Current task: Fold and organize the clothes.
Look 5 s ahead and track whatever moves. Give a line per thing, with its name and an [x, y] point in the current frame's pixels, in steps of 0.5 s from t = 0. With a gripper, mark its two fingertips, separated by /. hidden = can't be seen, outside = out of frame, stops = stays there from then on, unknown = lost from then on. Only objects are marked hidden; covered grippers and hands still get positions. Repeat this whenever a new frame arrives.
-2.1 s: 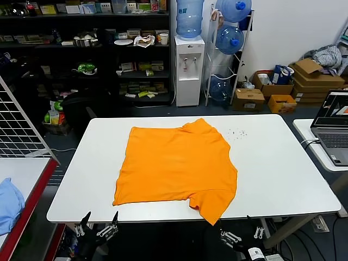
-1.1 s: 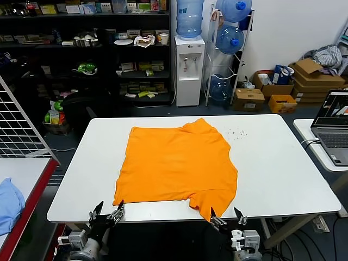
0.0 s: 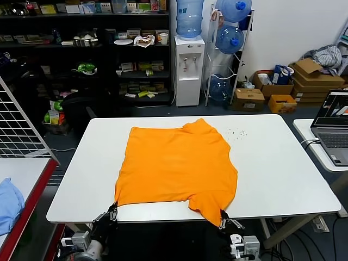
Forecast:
orange T-shirt: [179, 167] [184, 177] [183, 173] [182, 165] stops
robot's left gripper: [116, 203]/[118, 203] [116, 208]/[117, 208] [116, 196]/[118, 195] [118, 176]/[120, 176] [123, 170]/[124, 170] [117, 171]/[126, 170] [110, 184]/[130, 181] [112, 187]/[131, 184] [111, 186]/[130, 183] [116, 186]/[128, 184] [123, 187]/[124, 187]
robot's right gripper: [224, 207]/[223, 207] [233, 212]/[231, 212] [234, 185]/[232, 184] [228, 165]/[226, 164] [223, 156]/[219, 155] [230, 154]/[214, 152] [246, 172]/[225, 172] [248, 182]/[228, 182] [244, 182]/[227, 182] [238, 184]/[233, 184] [239, 183]/[238, 183]

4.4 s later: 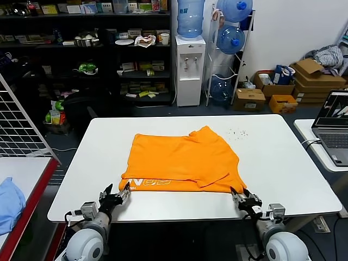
orange T-shirt: [183, 164] [182, 164] [182, 167] [184, 177] [185, 183] stops
robot's left gripper: [115, 186]/[129, 184] [123, 186]/[125, 186] [119, 187]/[120, 187] [119, 199]/[120, 198] [113, 202]/[123, 201] [107, 171]/[127, 167] [118, 150]/[135, 146] [119, 150]/[136, 148] [124, 150]/[141, 148] [131, 150]/[139, 150] [136, 150]/[137, 150]
robot's right gripper: [239, 184]/[232, 184] [238, 184]/[237, 184] [244, 187]/[242, 187] [253, 202]/[251, 202] [263, 196]/[250, 196] [264, 160]/[242, 159] [236, 133]/[218, 131] [221, 135]/[205, 134] [216, 139]/[202, 139] [209, 140]/[205, 140] [209, 137]/[207, 137]

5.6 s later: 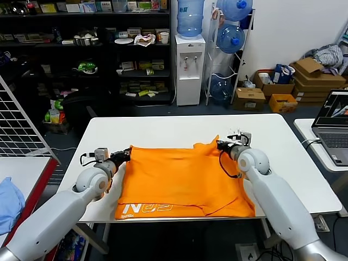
orange T-shirt: [185, 182] [185, 187] [184, 194] [185, 195] [185, 196] [185, 196] [186, 196] [187, 196] [187, 196] [178, 195] [147, 192]
robot's left gripper: [131, 147]/[132, 147] [130, 154]/[132, 154] [132, 168]/[133, 169] [132, 179]/[135, 179] [122, 181]/[136, 183] [118, 191]/[137, 192] [119, 194]/[139, 194] [126, 197]/[135, 197] [131, 198]/[132, 198] [124, 190]/[125, 190] [87, 182]/[88, 182]
robot's right gripper: [219, 138]/[217, 138] [230, 152]/[229, 152] [232, 168]/[230, 168] [233, 175]/[229, 175] [243, 175]/[227, 176] [247, 177]/[226, 177] [248, 177]/[228, 177] [248, 177]/[228, 177] [248, 177]/[227, 177] [244, 173]/[224, 174] [237, 166]/[216, 168]

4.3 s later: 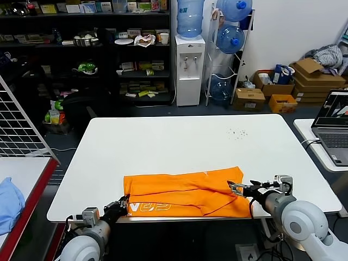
orange T-shirt: [186, 195] [165, 194] [120, 190] [120, 190] [128, 189] [135, 190] stops
robot's left gripper: [128, 194]/[130, 194] [105, 186]/[107, 186] [59, 173]/[61, 173] [57, 177]/[59, 177] [113, 175]/[115, 175] [140, 175]/[142, 175] [147, 175]/[149, 175] [143, 171]/[153, 169] [118, 175]/[137, 174] [109, 180]/[126, 181] [105, 183]/[122, 184]
robot's right gripper: [247, 176]/[227, 176] [240, 169]/[219, 170] [234, 162]/[213, 165] [238, 166]/[218, 167] [240, 174]/[219, 174] [239, 176]/[218, 175] stops

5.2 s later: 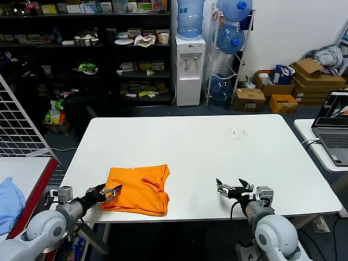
orange T-shirt: [136, 190] [137, 190] [137, 190] [128, 187] [99, 179] [80, 172] [80, 170] [108, 173] [161, 168] [188, 169] [193, 171]
robot's left gripper: [106, 184]/[122, 185] [113, 184]/[119, 184] [116, 181]/[118, 181] [111, 171]/[112, 171] [80, 163]/[81, 163] [61, 152]/[63, 152] [68, 152]/[69, 152] [126, 160]/[128, 160] [193, 156]/[194, 156] [205, 152]/[210, 151] [167, 147]/[183, 146]
robot's right gripper: [237, 175]/[217, 174] [237, 175]/[216, 175] [237, 175]/[217, 175] [240, 170]/[220, 170] [246, 166]/[225, 166] [247, 166]/[226, 167] [247, 168]/[226, 168] [249, 172]/[227, 171] [255, 173]/[233, 171] [261, 169]/[238, 167] [273, 162]/[249, 163]

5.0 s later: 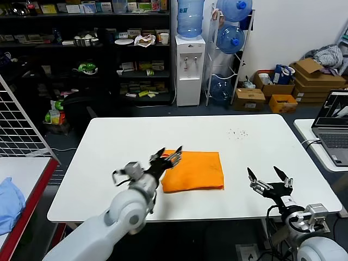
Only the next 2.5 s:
robot's left gripper: [167, 147]/[183, 146] [118, 174]/[139, 176] [105, 193]/[128, 197] [97, 195]/[121, 198] [94, 198]/[119, 200] [90, 200]/[115, 202]
robot's right gripper: [273, 162]/[249, 163] [281, 168]/[256, 171] [286, 175]/[259, 177] [284, 180]/[257, 181] [290, 187]/[262, 187] [292, 192]/[264, 192]

